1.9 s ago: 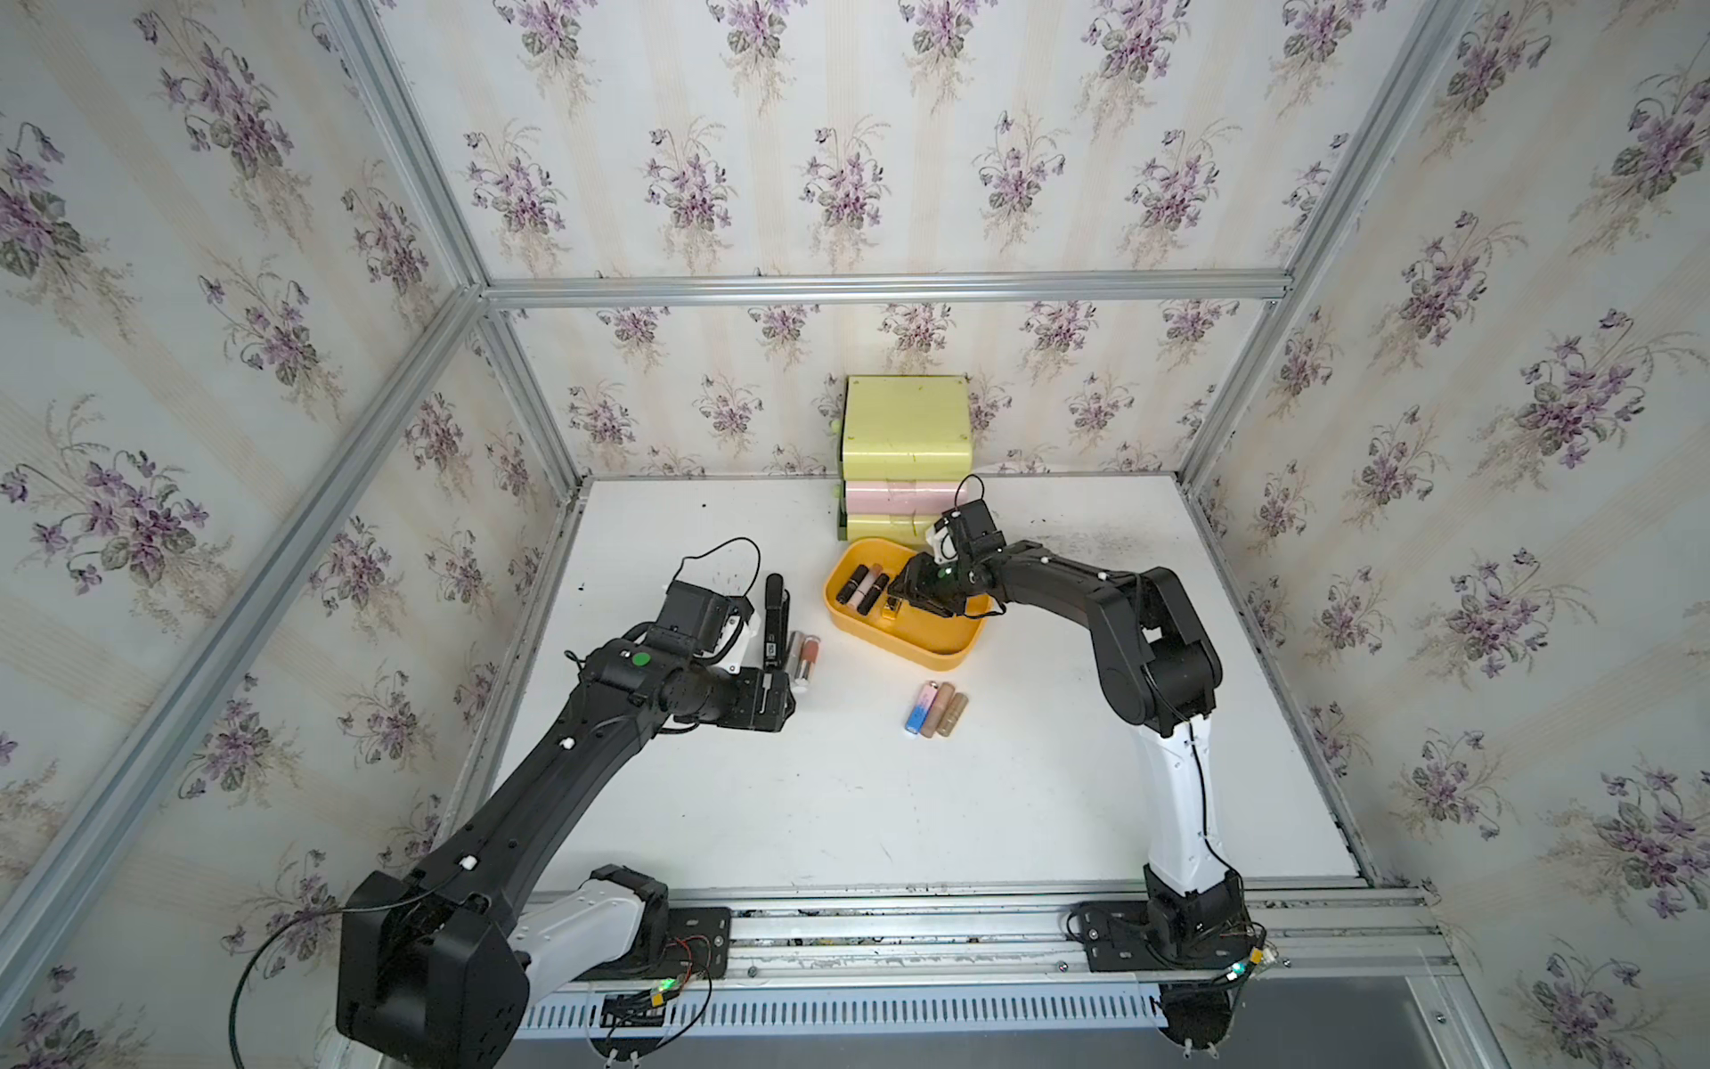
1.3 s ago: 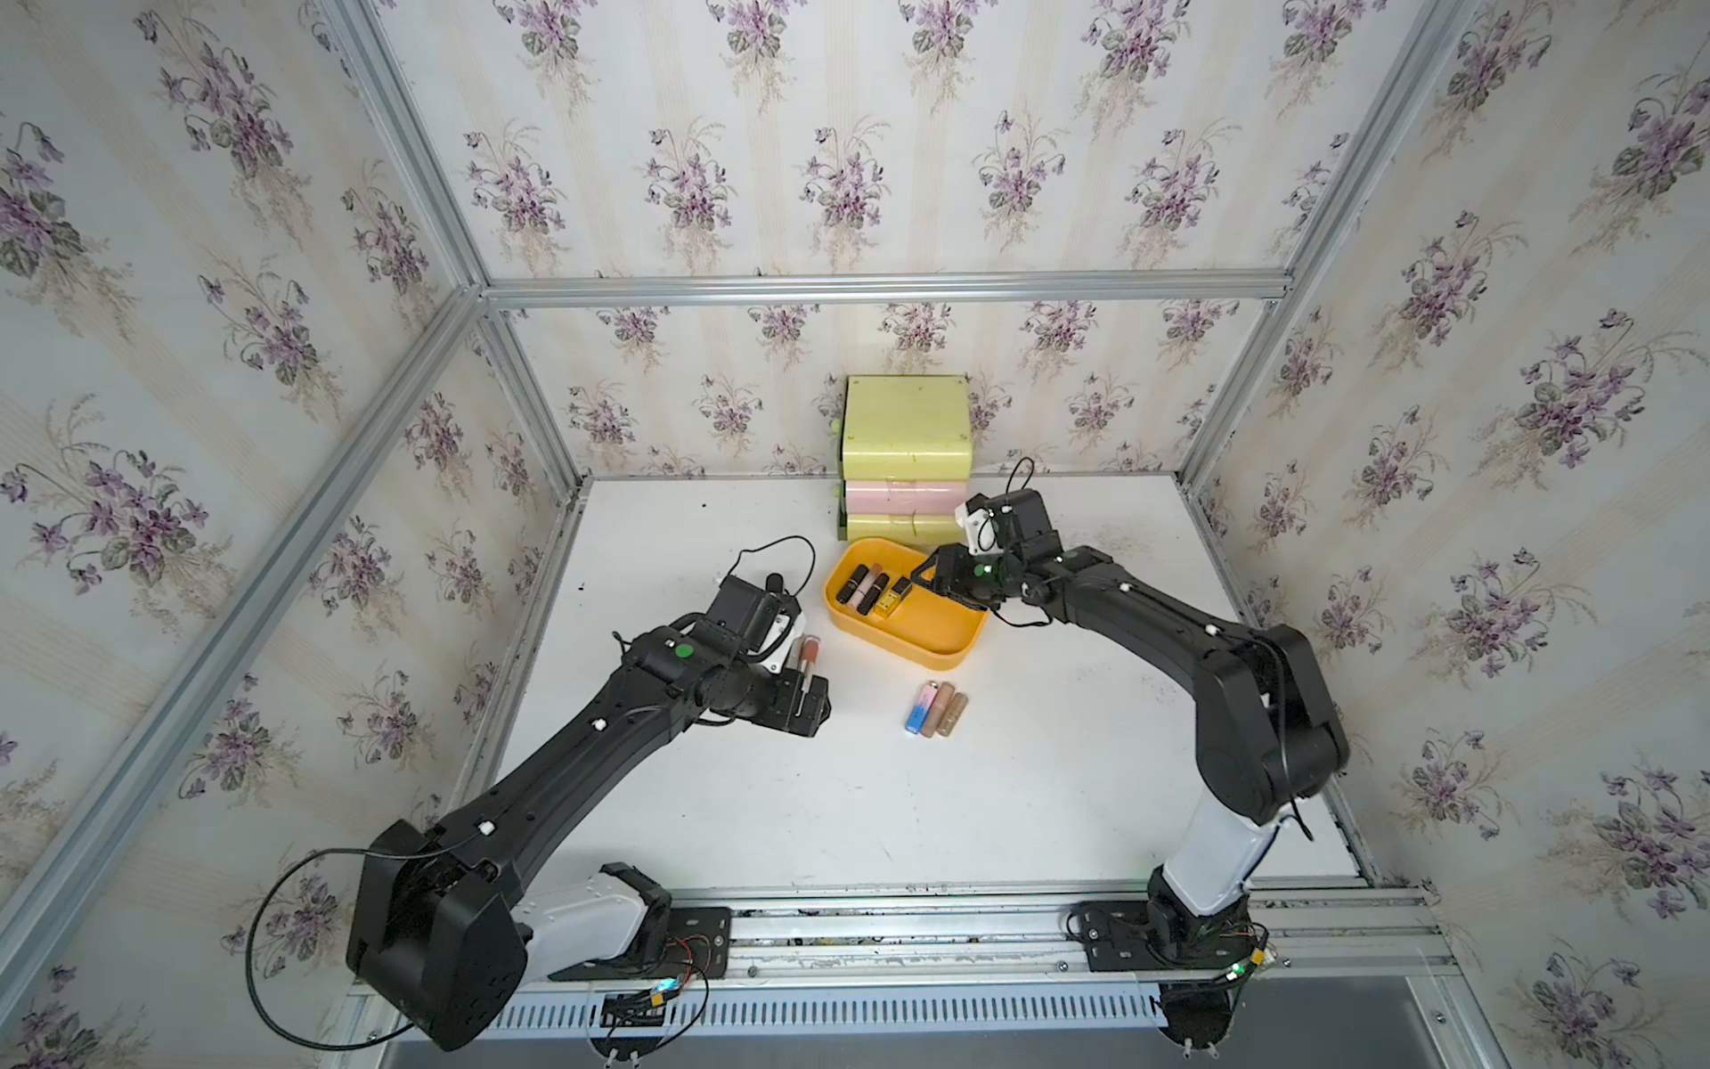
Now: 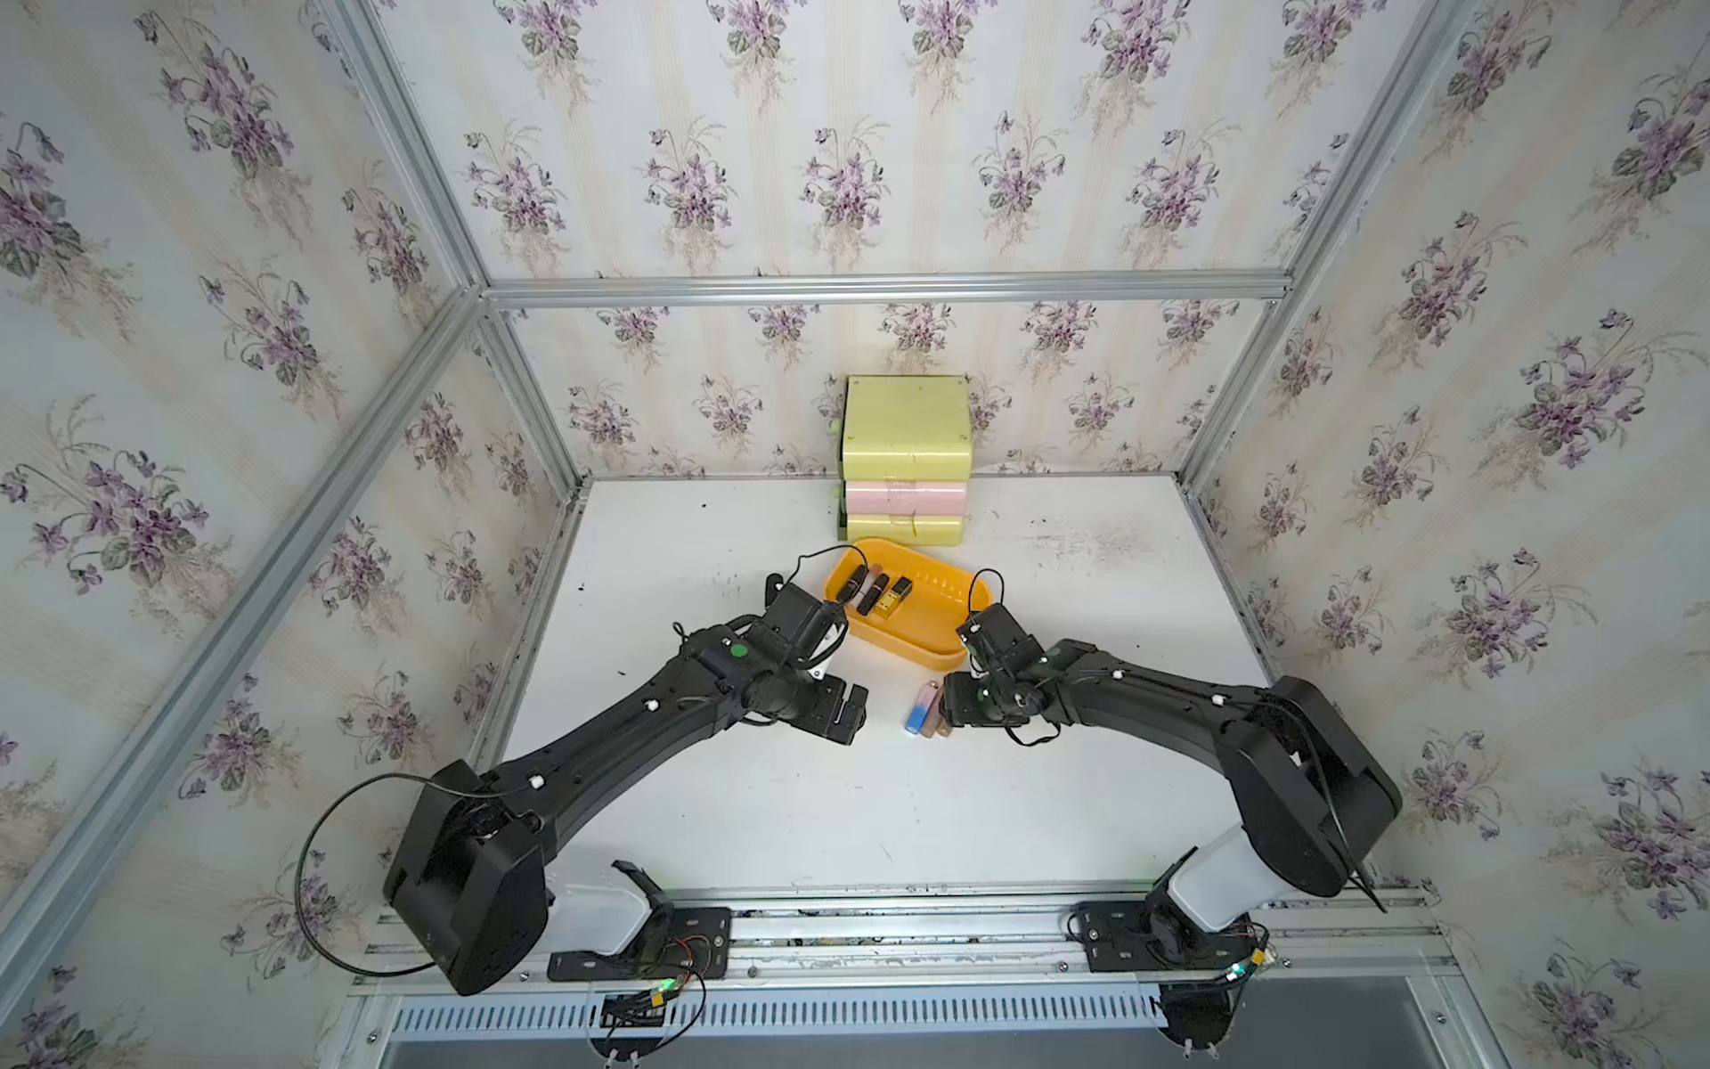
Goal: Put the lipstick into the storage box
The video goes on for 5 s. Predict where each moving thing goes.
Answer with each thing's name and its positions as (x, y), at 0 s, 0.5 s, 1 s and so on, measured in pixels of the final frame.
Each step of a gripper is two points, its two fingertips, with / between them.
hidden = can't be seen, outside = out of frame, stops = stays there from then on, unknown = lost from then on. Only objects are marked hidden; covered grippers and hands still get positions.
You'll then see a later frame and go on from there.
tan-gold lipstick: (951, 714) (951, 714) (956, 714) (962, 714) (971, 707) (979, 683) (970, 618) (949, 588) (936, 592) (927, 596) (914, 601)
robot's left gripper: (799, 699)/(863, 721) (797, 700)/(861, 722) (797, 700)/(861, 722) (796, 700)/(860, 722) (799, 700)/(862, 721) (805, 688)/(868, 709) (802, 675)/(865, 694) (788, 672)/(851, 690) (776, 677)/(840, 696) (766, 690)/(831, 709) (762, 692)/(827, 711)
robot's right gripper: (941, 709)/(976, 709) (941, 713)/(970, 712) (946, 715)/(975, 714) (948, 708)/(967, 706) (967, 717)/(980, 716) (967, 673)/(980, 673) (959, 600)/(969, 603) (940, 572)/(949, 578) (931, 579)/(939, 585) (918, 586)/(926, 593) (911, 588)/(921, 596)

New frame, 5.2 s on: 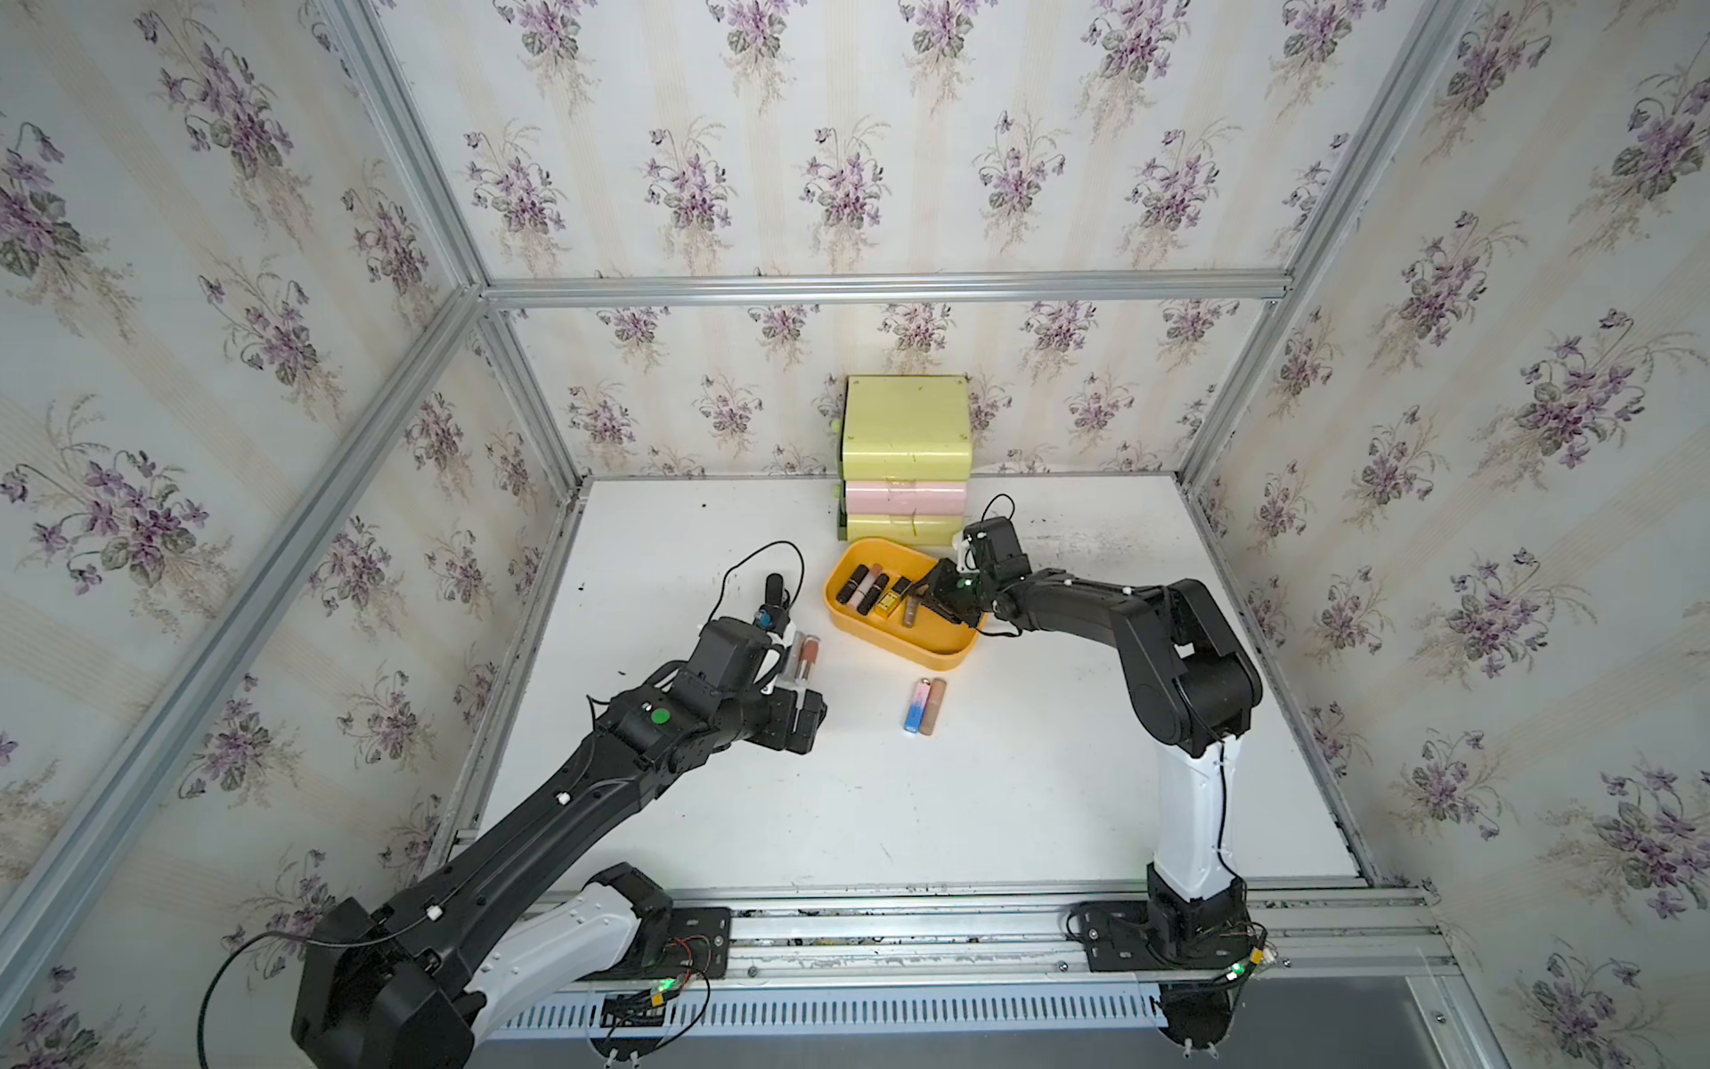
robot's right gripper: (910, 590)/(921, 599) (904, 583)/(921, 596) (897, 557)/(917, 568) (930, 632)/(957, 636) (946, 717)/(981, 718) (932, 713)/(966, 713) (926, 707)/(956, 705) (931, 712)/(958, 709) (941, 714)/(966, 710) (970, 725)/(985, 722) (1003, 670)/(1018, 671)

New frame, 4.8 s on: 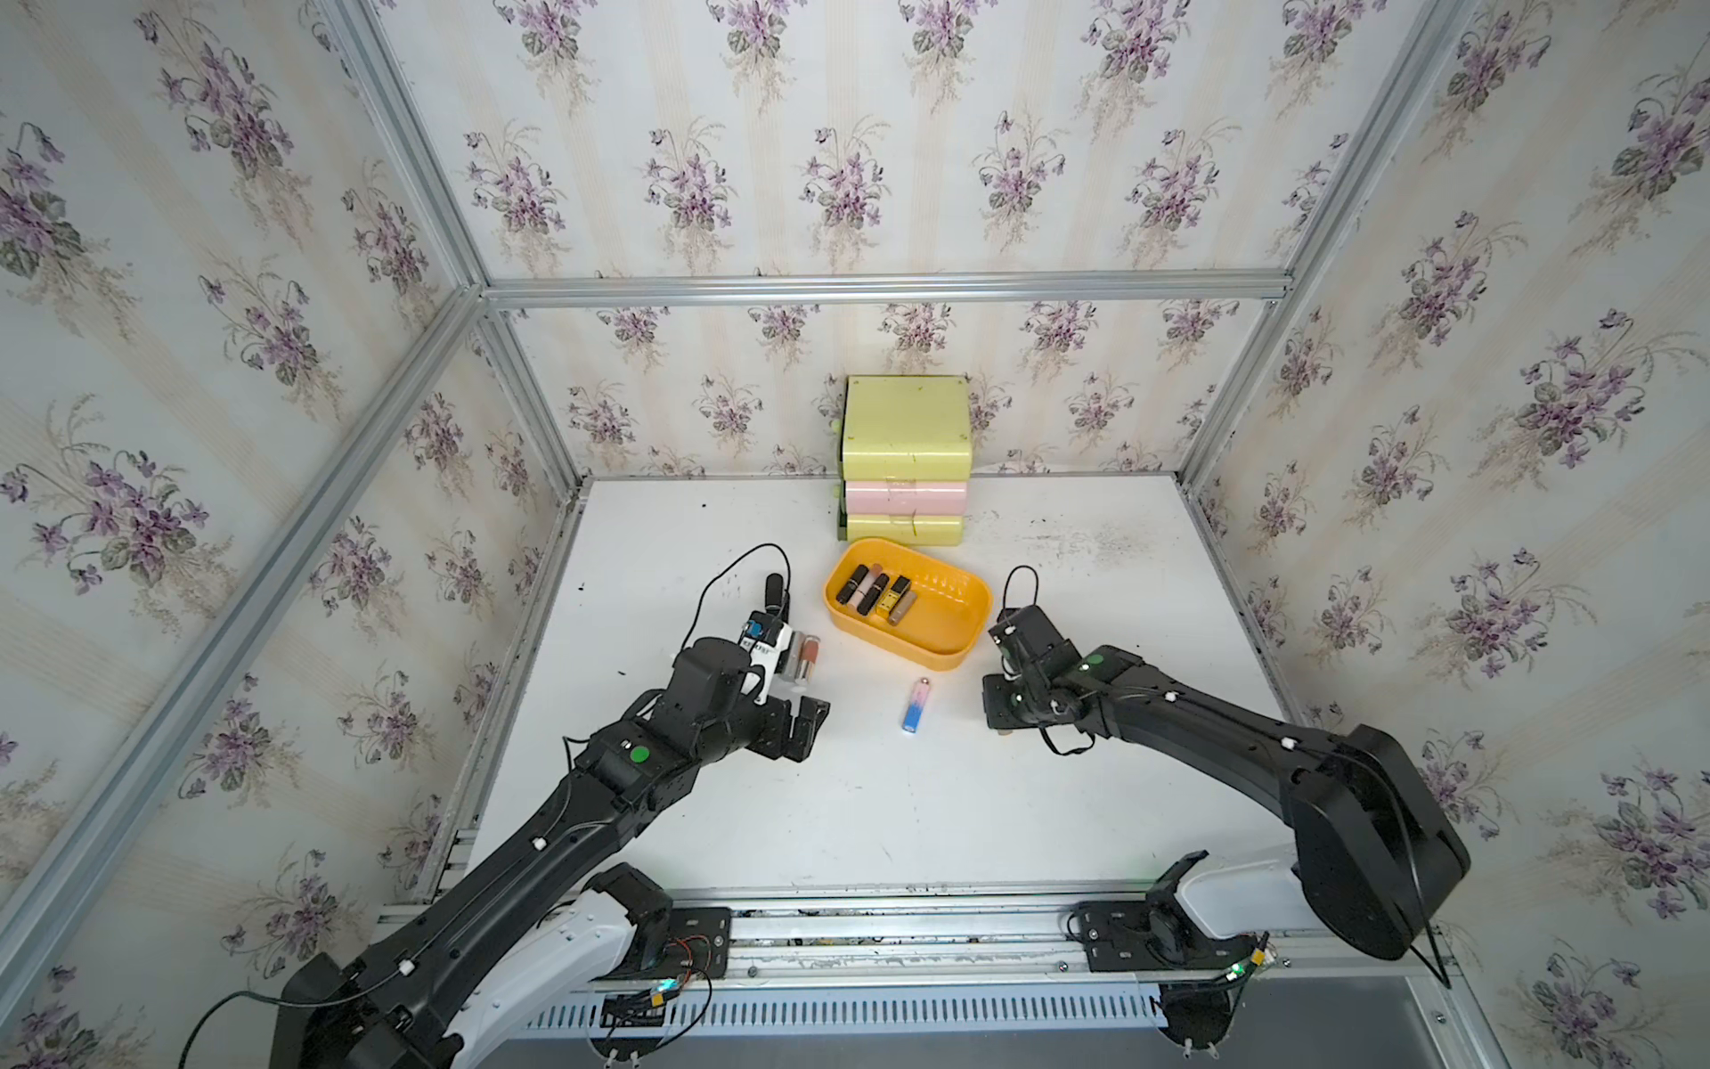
rose-beige lipstick: hidden hidden (980, 577) (950, 581) (929, 594) (921, 603) stops
robot's left gripper: (764, 685)/(827, 708) (774, 677)/(836, 698) (751, 657)/(818, 671) (732, 665)/(801, 677) (721, 674)/(790, 688) (711, 680)/(781, 695) (713, 679)/(783, 691) (731, 668)/(801, 679) (781, 677)/(845, 693) (831, 689)/(892, 711) (867, 690)/(926, 718)
robot's right gripper: (990, 705)/(1005, 704) (1000, 627)/(1013, 629) (971, 569)/(981, 575) (940, 575)/(949, 582) (920, 587)/(929, 595) (911, 594)/(923, 604) (906, 587)/(922, 601) (912, 559)/(932, 570) (962, 592)/(988, 598) (993, 640)/(1032, 633) (1016, 633)/(1056, 631)

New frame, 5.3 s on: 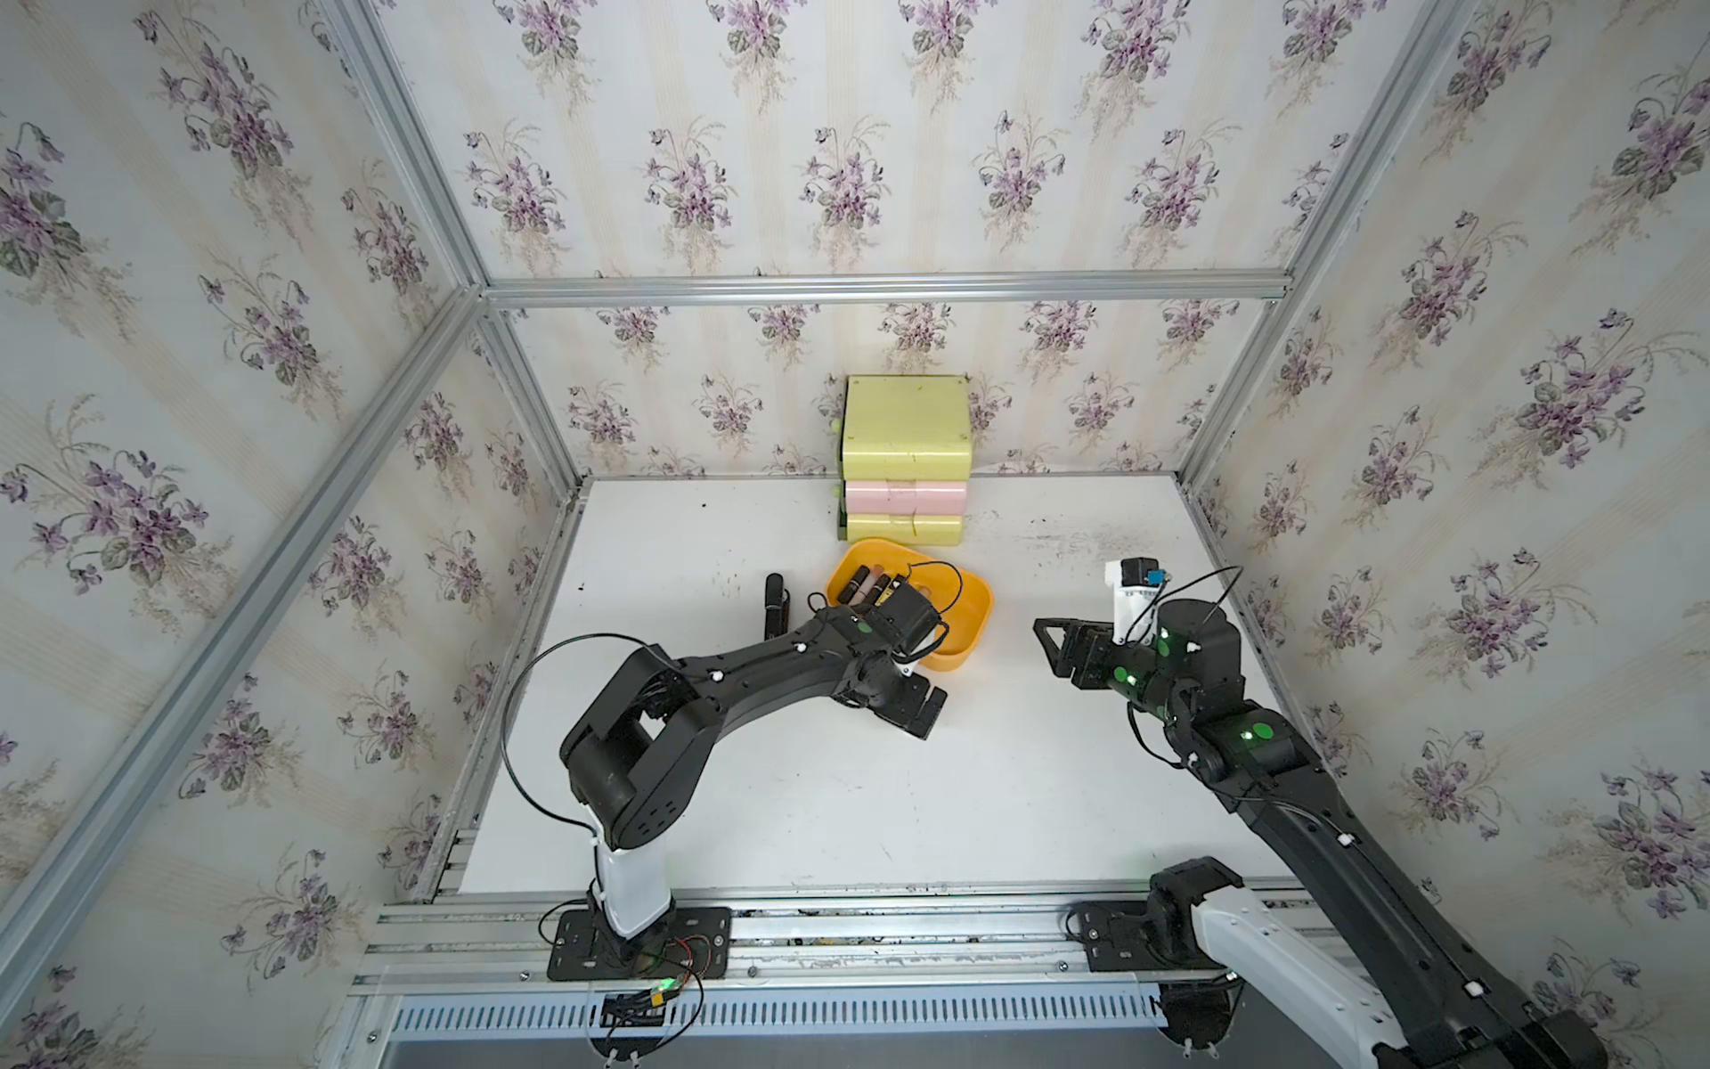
robot's left gripper: (872, 695)/(931, 723) (884, 703)/(935, 731) (896, 710)/(928, 728) (894, 711)/(920, 726) (899, 715)/(910, 722) (893, 732)/(903, 738) (892, 710)/(903, 715) (919, 638)/(930, 643) (930, 622)/(940, 626) stops
robot's right gripper: (1037, 623)/(1077, 626) (1035, 632)/(1070, 638) (1032, 632)/(1066, 639) (1031, 630)/(1064, 637) (1029, 634)/(1061, 642) (1020, 634)/(1050, 643) (1000, 650)/(1023, 661) stops

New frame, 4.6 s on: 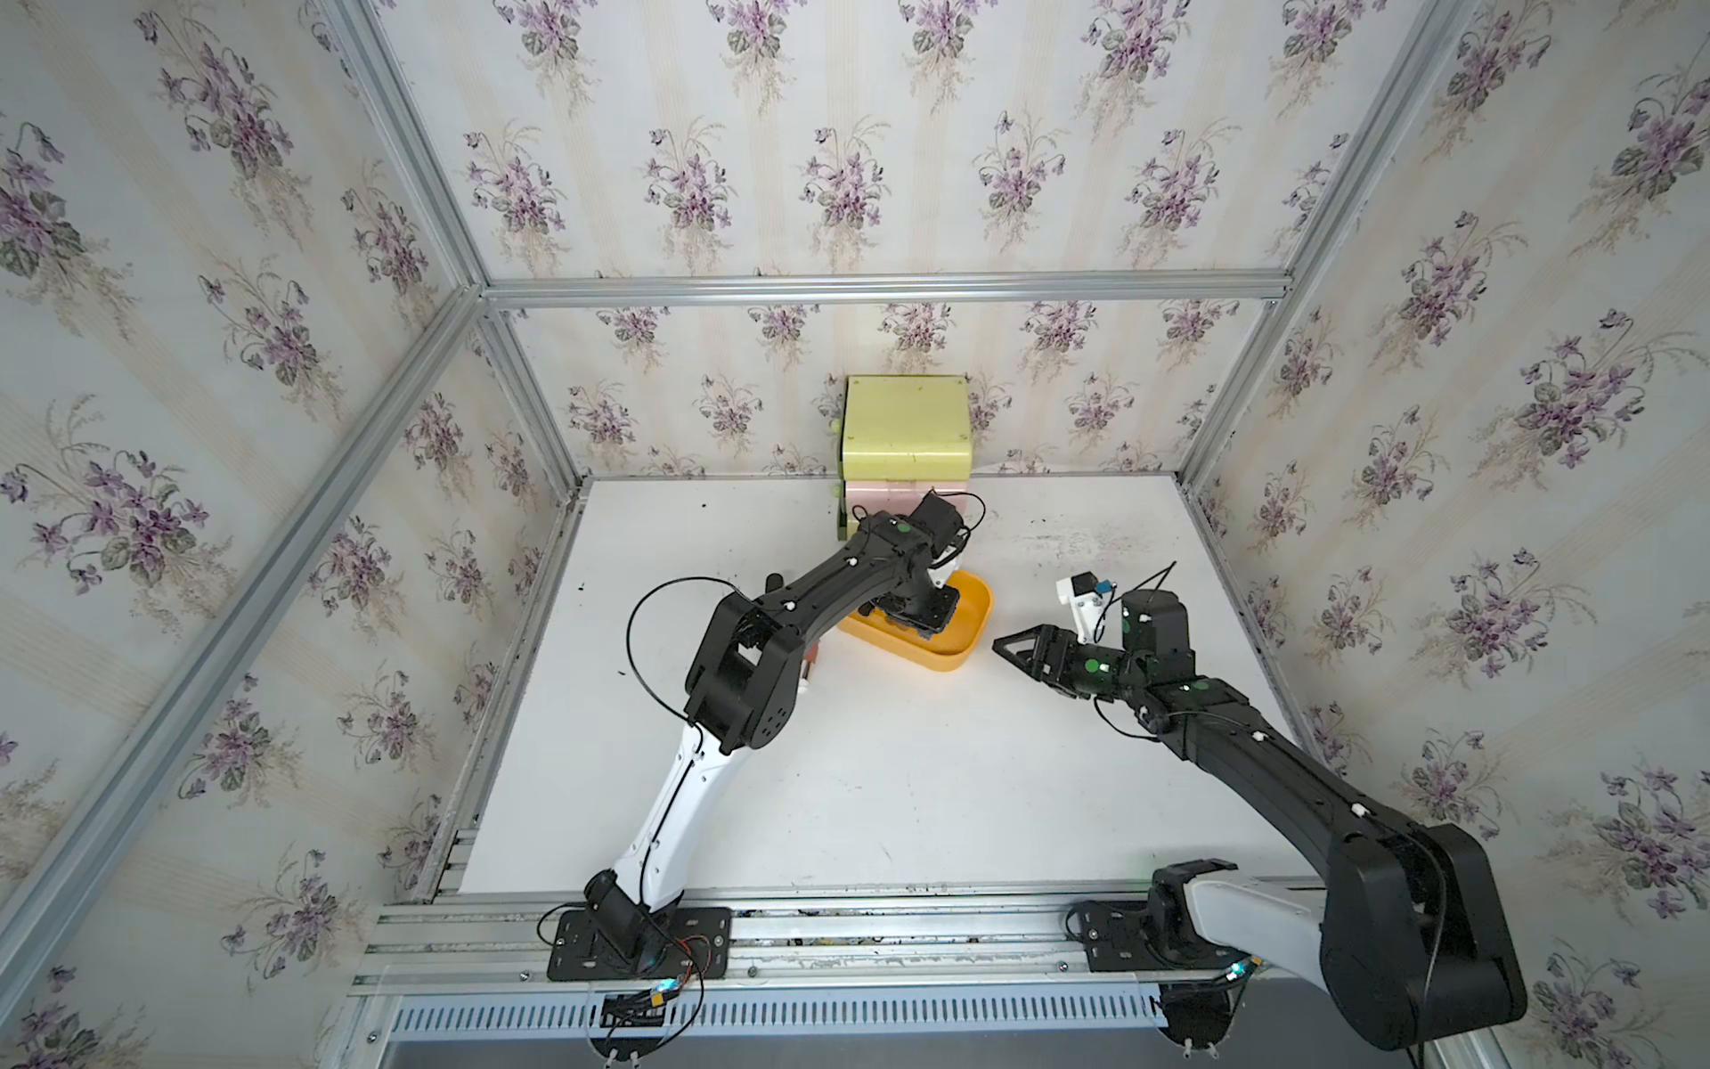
robot's left gripper: (929, 624)/(939, 628) (929, 626)/(939, 630) (926, 630)/(936, 633) (921, 625)/(941, 632) (912, 600)/(937, 608) (823, 644)/(852, 655) (798, 673)/(823, 683) stops
robot's right gripper: (996, 645)/(1017, 657) (995, 645)/(1016, 657) (996, 647)/(1017, 659) (997, 647)/(1018, 659) (1000, 644)/(1020, 655) (980, 654)/(1000, 664) (950, 670)/(972, 679) stops

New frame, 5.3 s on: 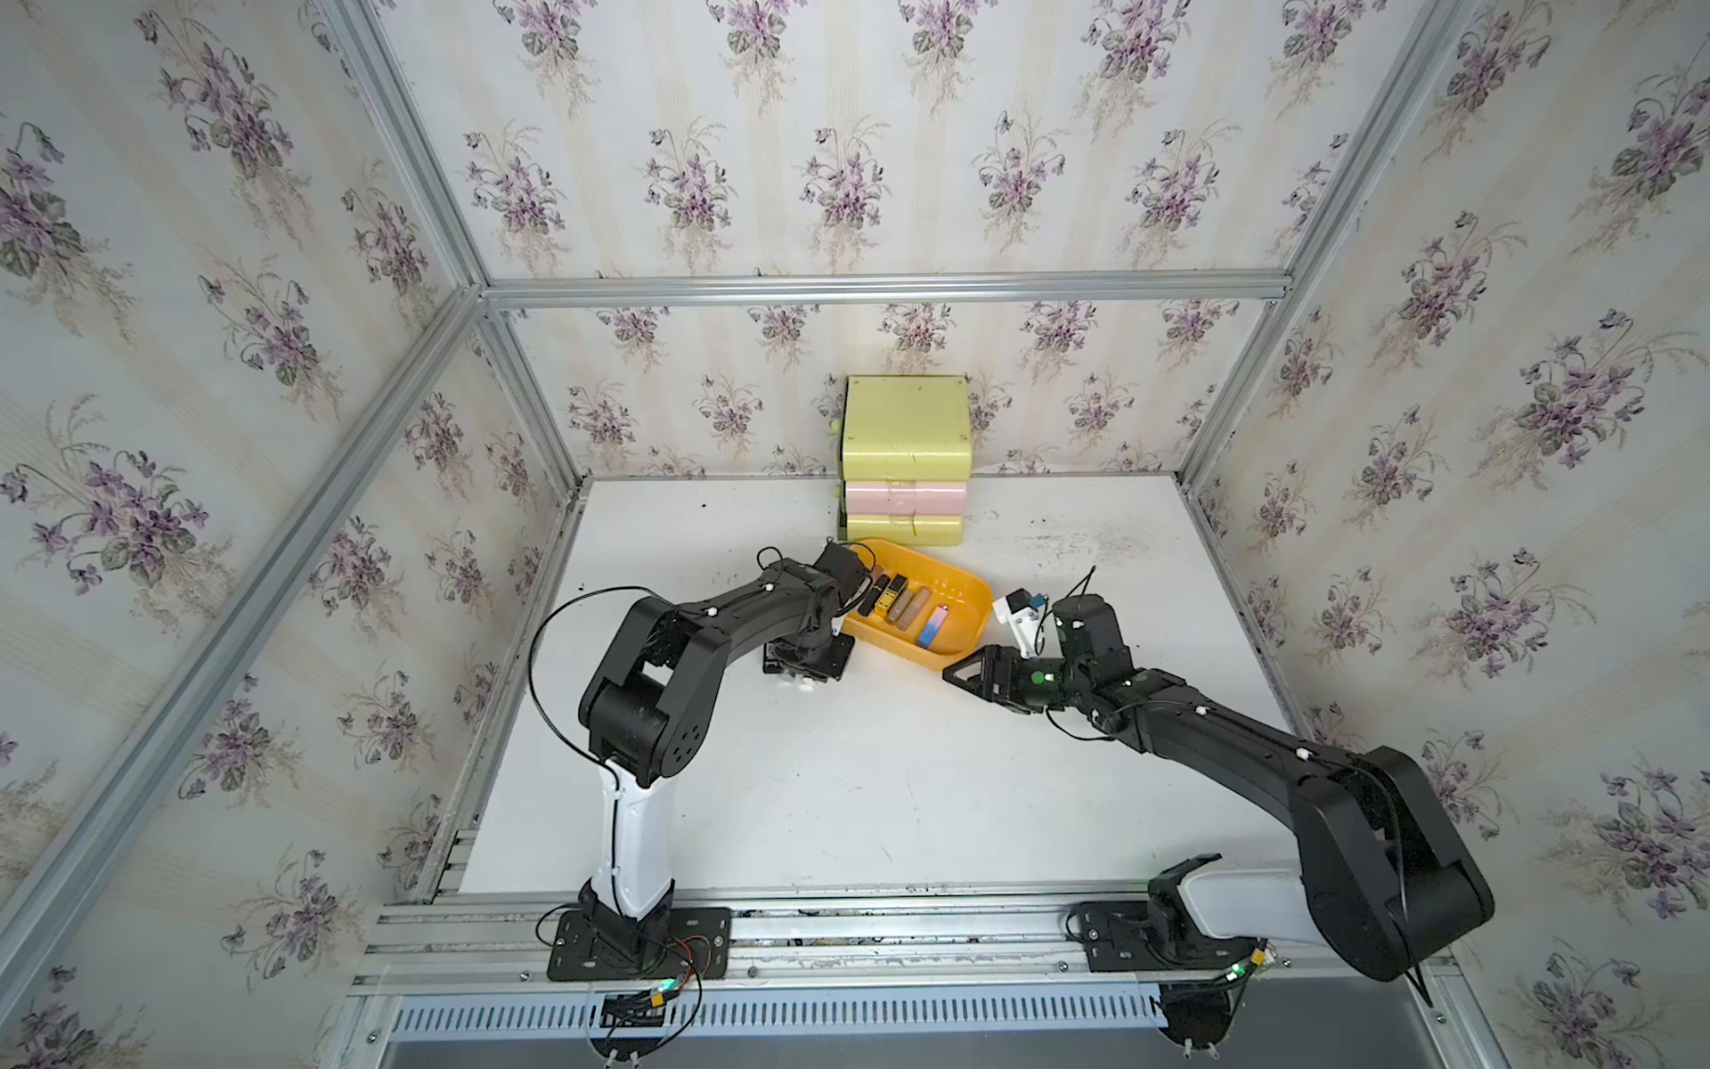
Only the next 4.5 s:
coral lipstick with silver cap: (810, 665) hidden (879, 628) (898, 625) (901, 627) (903, 628) (914, 626) (940, 620) stops
robot's left gripper: (812, 673)/(823, 677) (821, 682)/(832, 685) (857, 663)/(868, 665) (901, 647)/(909, 648) (910, 651)/(917, 652) (912, 650)/(919, 652) (895, 636)/(931, 645) (790, 614)/(852, 632) (725, 666)/(795, 683) (709, 676)/(781, 694)
robot's right gripper: (945, 674)/(968, 684) (952, 657)/(975, 665) (965, 641)/(983, 648) (929, 633)/(939, 633) (904, 629)/(914, 629) (905, 624)/(909, 625) (906, 618)/(911, 618) (932, 609)/(942, 613) (945, 601)/(955, 605) (946, 602)/(958, 606)

